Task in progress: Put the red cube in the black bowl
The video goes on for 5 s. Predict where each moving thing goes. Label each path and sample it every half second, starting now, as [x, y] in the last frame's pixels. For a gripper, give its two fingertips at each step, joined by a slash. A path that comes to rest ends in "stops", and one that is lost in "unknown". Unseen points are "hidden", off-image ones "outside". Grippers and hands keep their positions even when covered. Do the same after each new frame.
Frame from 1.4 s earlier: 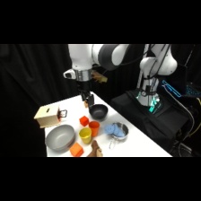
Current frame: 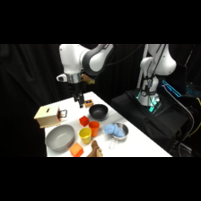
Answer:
gripper: [76, 101]/[81, 107] [76, 104]/[81, 110] [78, 108]/[83, 114] [79, 112]/[84, 118] [80, 115]/[85, 121] [81, 116]/[87, 122] [83, 117]/[88, 123] [83, 118]/[88, 124] [82, 118]/[87, 124] [83, 120]/[86, 124] [82, 118]/[84, 122]

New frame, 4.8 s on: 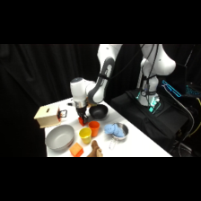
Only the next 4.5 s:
red cube: [83, 121] [82, 116] [84, 110] [86, 105] [90, 103] [94, 103] [96, 105] [97, 108] [98, 110] [99, 112]
gripper: [82, 120]/[85, 123] [81, 115]/[84, 118] [82, 109]/[84, 112] [85, 104]/[87, 108] [90, 102]/[92, 105] [94, 102]/[96, 105] [95, 104]/[97, 107] [96, 107]/[98, 110] [95, 106]/[99, 111] [95, 104]/[99, 110]

